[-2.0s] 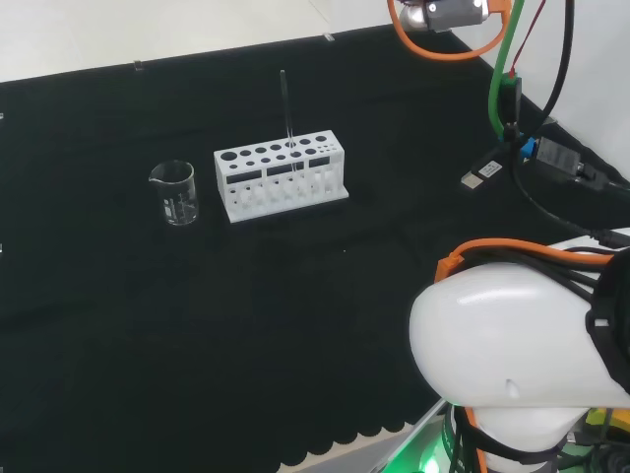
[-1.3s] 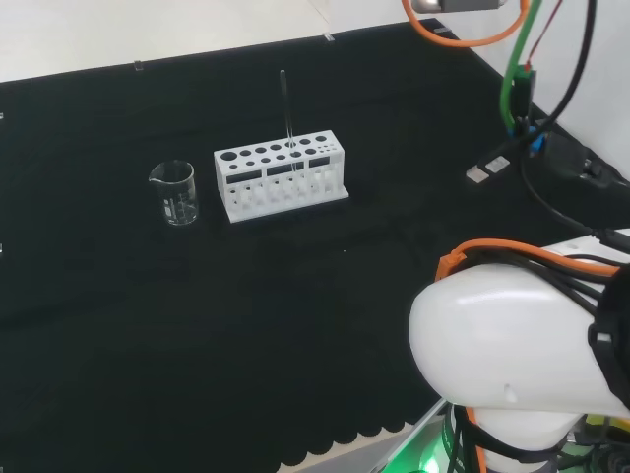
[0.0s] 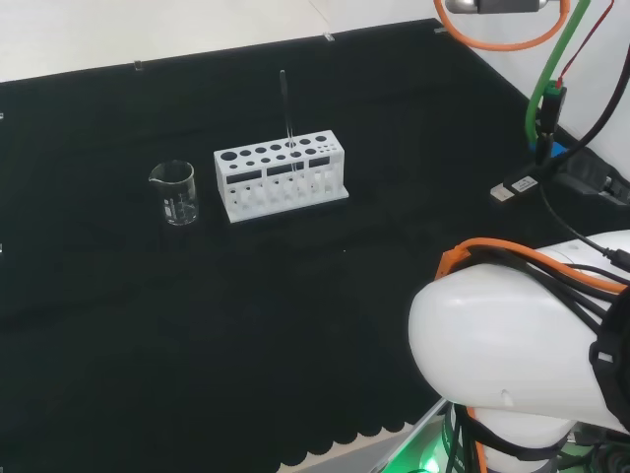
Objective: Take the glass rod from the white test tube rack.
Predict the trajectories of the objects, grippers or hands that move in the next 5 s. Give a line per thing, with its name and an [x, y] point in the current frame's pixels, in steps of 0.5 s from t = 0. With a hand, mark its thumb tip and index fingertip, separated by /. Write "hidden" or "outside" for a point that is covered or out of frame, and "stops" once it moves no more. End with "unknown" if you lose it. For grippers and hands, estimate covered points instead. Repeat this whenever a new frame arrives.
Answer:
black and white robot hand: outside outside outside outside outside outside outside outside [291, 3]/[298, 0] [280, 17]/[289, 0] [278, 31]/[285, 1]

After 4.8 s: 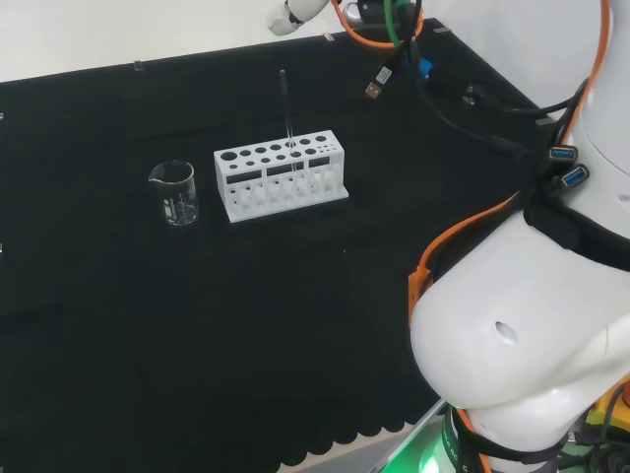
black and white robot hand: [277, 27]/[285, 0] [280, 38]/[285, 2] [280, 45]/[283, 9] [283, 54]/[286, 20] [287, 64]/[292, 32] [284, 70]/[287, 41] [280, 79]/[283, 51] [277, 85]/[280, 59] [273, 91]/[277, 69] [275, 97]/[278, 79] [280, 99]/[278, 87]

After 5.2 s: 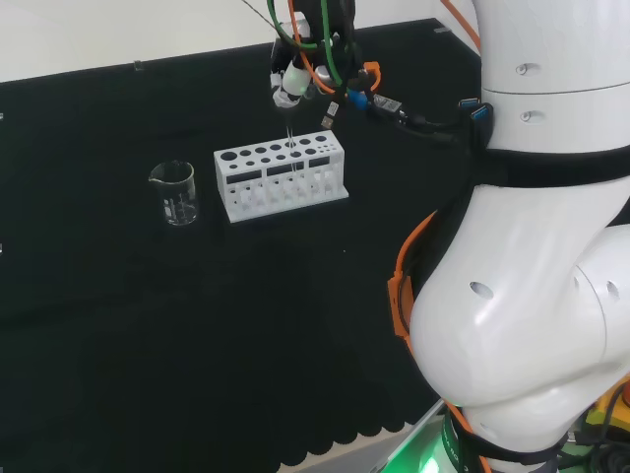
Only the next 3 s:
glass rod: [289, 132] [290, 132] [291, 132] [291, 123] [291, 111] [295, 89] [298, 76]
black and white robot hand: [282, 101]/[279, 90] [284, 101]/[280, 92] [286, 101]/[282, 94] [288, 92]/[282, 85] [289, 81]/[282, 75] [295, 58]/[288, 53] [299, 43]/[291, 38]

